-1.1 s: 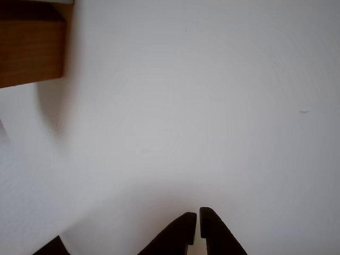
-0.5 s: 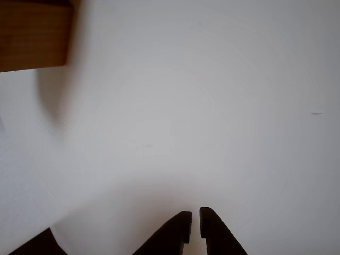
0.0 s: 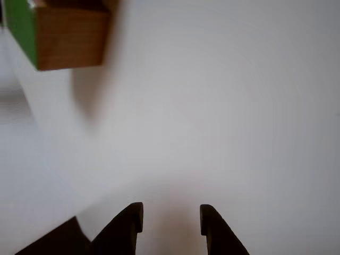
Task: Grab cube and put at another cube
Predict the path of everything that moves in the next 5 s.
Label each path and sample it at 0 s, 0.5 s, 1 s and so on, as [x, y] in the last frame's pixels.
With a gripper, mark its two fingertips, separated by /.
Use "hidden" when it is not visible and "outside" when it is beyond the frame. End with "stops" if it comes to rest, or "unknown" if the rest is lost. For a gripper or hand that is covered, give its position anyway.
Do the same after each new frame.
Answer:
wooden cube with green face: [60, 26] [128, 7] [128, 29] [125, 87] [129, 135] [133, 183] [116, 206] [142, 206] [144, 203] stops
black robot gripper: [141, 203]/[203, 205] [95, 207]/[203, 206] [67, 211]/[203, 205] [61, 212]/[203, 205] [49, 215]/[203, 205] [37, 218]/[203, 205] [35, 218]/[203, 205] [80, 210]/[204, 204] [82, 210]/[204, 204] stops

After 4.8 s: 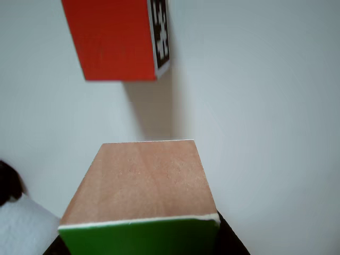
wooden cube with green face: [145, 202] [145, 201] [145, 201] [145, 201] [145, 201] [145, 195] [145, 165] [171, 90] [227, 0] hidden hidden
black robot gripper: [84, 209]/[204, 204] [84, 209]/[204, 204] [84, 209]/[204, 204] [84, 209]/[204, 204] [84, 209]/[204, 204] [80, 210]/[204, 204] [62, 211]/[204, 203] [42, 216]/[203, 204] [31, 223]/[203, 205] [92, 217]/[203, 206] [153, 211]/[202, 207]

